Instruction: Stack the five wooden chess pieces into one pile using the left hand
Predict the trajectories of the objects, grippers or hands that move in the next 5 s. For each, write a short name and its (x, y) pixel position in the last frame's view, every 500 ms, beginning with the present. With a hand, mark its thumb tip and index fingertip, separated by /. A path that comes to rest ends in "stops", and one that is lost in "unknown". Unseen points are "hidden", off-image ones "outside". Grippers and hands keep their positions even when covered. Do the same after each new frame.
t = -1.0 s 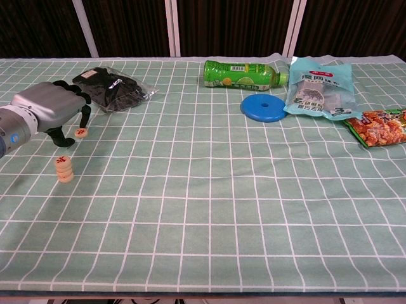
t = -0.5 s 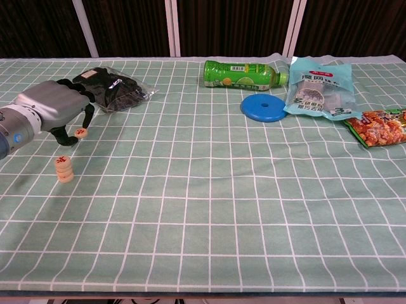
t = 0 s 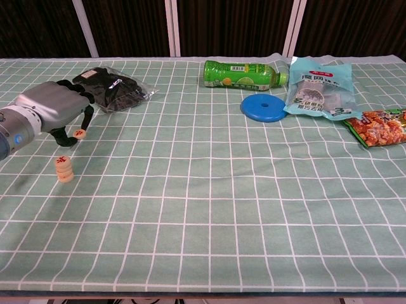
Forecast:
round wooden chess piece: (79, 134) (80, 132) (76, 119) (53, 117) (38, 139) (45, 147) (59, 151) (58, 154) stops
left robot hand: (77, 140)/(83, 129) (77, 138)/(83, 127) (73, 125)/(80, 114) (49, 123)/(58, 111) (33, 145)/(44, 133) (40, 153)/(53, 141) (53, 157)/(66, 146) (52, 160)/(64, 149) stops

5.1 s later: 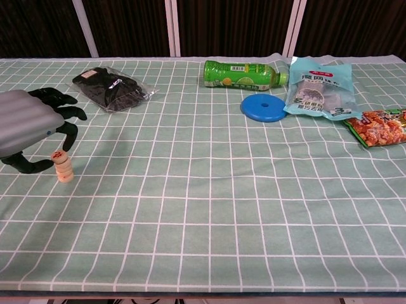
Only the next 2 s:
left robot hand: (53, 162)/(65, 151) (54, 162)/(66, 151) (54, 162)/(66, 150) (54, 160)/(69, 148) (53, 156)/(70, 141)

